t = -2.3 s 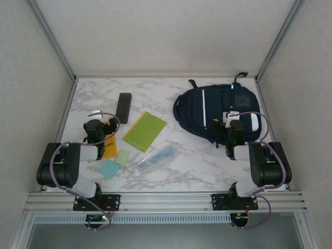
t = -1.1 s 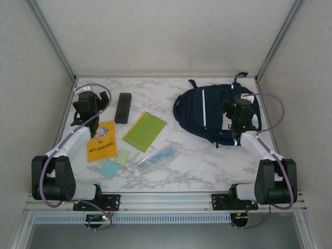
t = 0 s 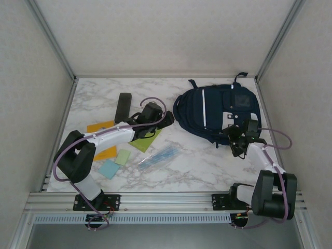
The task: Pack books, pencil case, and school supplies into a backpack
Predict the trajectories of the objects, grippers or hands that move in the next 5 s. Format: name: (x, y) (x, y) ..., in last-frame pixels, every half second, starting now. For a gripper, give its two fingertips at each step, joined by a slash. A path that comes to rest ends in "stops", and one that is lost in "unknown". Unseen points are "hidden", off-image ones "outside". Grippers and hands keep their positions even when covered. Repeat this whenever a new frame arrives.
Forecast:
navy backpack: (218, 114) (216, 107) (213, 102) (210, 101) (213, 101) (211, 100) (208, 98) (207, 96) (206, 95) (205, 95) (202, 95)
left gripper: (171, 113)/(173, 121) (187, 119)/(187, 128) (202, 123)/(200, 134) (207, 122)/(204, 132) (192, 119)/(188, 130) (194, 121)/(190, 132) (204, 117)/(201, 128) (208, 114)/(205, 124) (206, 116)/(202, 126) (204, 109)/(201, 119) (193, 115)/(190, 122)
right gripper: (224, 131)/(229, 140) (222, 121)/(226, 130) (220, 114)/(222, 122) (215, 113)/(217, 122) (219, 112)/(222, 121) (218, 110)/(220, 118) (216, 106)/(217, 115) (214, 103)/(216, 111) (214, 101)/(215, 109) (214, 100)/(217, 108) (214, 100)/(218, 108)

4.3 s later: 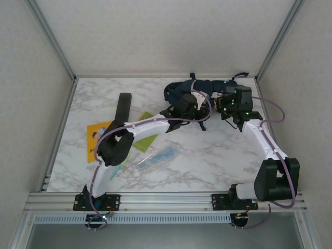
navy backpack: (206, 95) (203, 95) (201, 95) (196, 96) (198, 96) (198, 97) (200, 97) (201, 96) (208, 96) (208, 97) (200, 100)
left gripper: (209, 107)/(205, 118) (198, 112)/(195, 121) (187, 118)/(184, 124) (187, 124)/(185, 129) (199, 123)/(196, 129) (188, 122)/(186, 128) (168, 119)/(166, 123) (188, 115)/(186, 123) (206, 112)/(204, 120) (204, 120)/(201, 128) (187, 120)/(185, 127)
right gripper: (214, 100)/(216, 108) (214, 100)/(218, 108) (214, 100)/(219, 108) (212, 100)/(221, 113) (208, 111)/(215, 124) (202, 115)/(205, 121) (201, 110)/(205, 116) (210, 102)/(222, 115) (209, 109)/(219, 128) (206, 117)/(210, 125) (202, 117)/(206, 123)

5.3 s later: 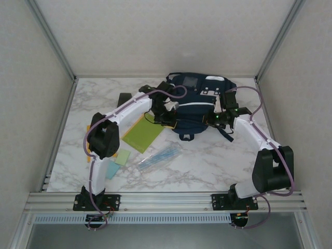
left gripper: (176, 121)/(174, 128) (176, 119)/(174, 126) (201, 115)/(199, 122) (199, 120)/(197, 127) (181, 111)/(179, 116) (170, 108)/(168, 113) (161, 109)/(160, 114) (150, 107)/(150, 115) (142, 108)/(143, 118) (140, 112)/(142, 122) (138, 116)/(141, 125)
right gripper: (203, 118)/(206, 124) (210, 106)/(220, 115) (212, 109)/(221, 122) (209, 119)/(213, 126) (207, 118)/(211, 125) (205, 119)/(210, 125) (196, 120)/(202, 126) (175, 121)/(184, 128) (160, 122)/(170, 129) (154, 120)/(162, 127) (149, 118)/(153, 124)

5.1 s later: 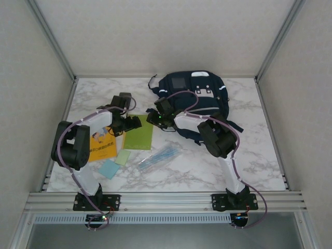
green notebook with yellow spine: (138, 132) (137, 132) (137, 132) (147, 117) (153, 111) (157, 112) (163, 114) (167, 115) (167, 106) (167, 97) (177, 95)
left gripper: (138, 117)/(141, 126) (136, 119)/(139, 128) (137, 118)/(141, 127) (137, 98)/(141, 107) (142, 93)/(146, 100) (149, 95)/(152, 102) (155, 96)/(158, 103) (159, 95)/(161, 102) (159, 90)/(159, 98) (158, 85)/(157, 93) (164, 88)/(162, 95)
right gripper: (147, 118)/(151, 123) (148, 121)/(151, 126) (148, 121)/(150, 126) (155, 104)/(157, 108) (161, 96)/(163, 103) (167, 99)/(170, 106) (174, 105)/(177, 110) (179, 108)/(182, 114) (174, 106)/(180, 116) (170, 103)/(178, 117) (177, 104)/(186, 119)

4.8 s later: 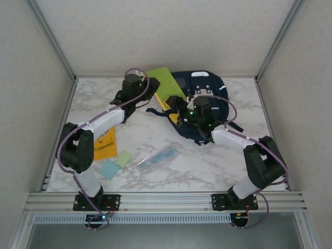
green notebook with yellow spine: (167, 92) (193, 98) (220, 104) (247, 110) (245, 110) (251, 112) (246, 114) (238, 109) (207, 105) hidden hidden
left gripper: (158, 82)/(156, 90) (172, 95)/(170, 102) (187, 108)/(183, 114) (201, 120)/(197, 127) (200, 123)/(195, 129) (197, 114)/(193, 118) (191, 86)/(190, 91) (196, 86)/(195, 91) (197, 82)/(196, 88) (195, 84)/(194, 91) (193, 86)/(192, 95)
right gripper: (167, 102)/(176, 118) (192, 107)/(199, 120) (217, 113)/(222, 121) (242, 119)/(245, 123) (241, 119)/(244, 123) (244, 121)/(247, 125) (241, 123)/(244, 127) (234, 120)/(238, 125) (206, 112)/(210, 116) stops

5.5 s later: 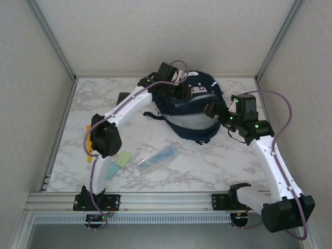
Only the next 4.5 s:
orange illustrated book: (101, 141) (101, 141) (101, 141) (101, 141) (102, 140) (102, 139) (103, 139) (104, 139) (115, 128) (134, 112)
left gripper: (191, 88)/(190, 98) (144, 94)/(146, 103) (109, 119)/(105, 128) (101, 130)/(96, 139) (99, 135)/(96, 143) (100, 134)/(96, 142) (100, 132)/(96, 141) (101, 130)/(97, 140) (108, 117)/(103, 130) (121, 98)/(113, 115)
right gripper: (204, 109)/(211, 117) (163, 117)/(166, 125) (121, 126)/(123, 135) (109, 129)/(111, 137) (107, 130)/(108, 137) (108, 131)/(109, 136) (107, 130)/(108, 136) (106, 130)/(107, 136) (117, 118)/(118, 123) (137, 97)/(138, 103)

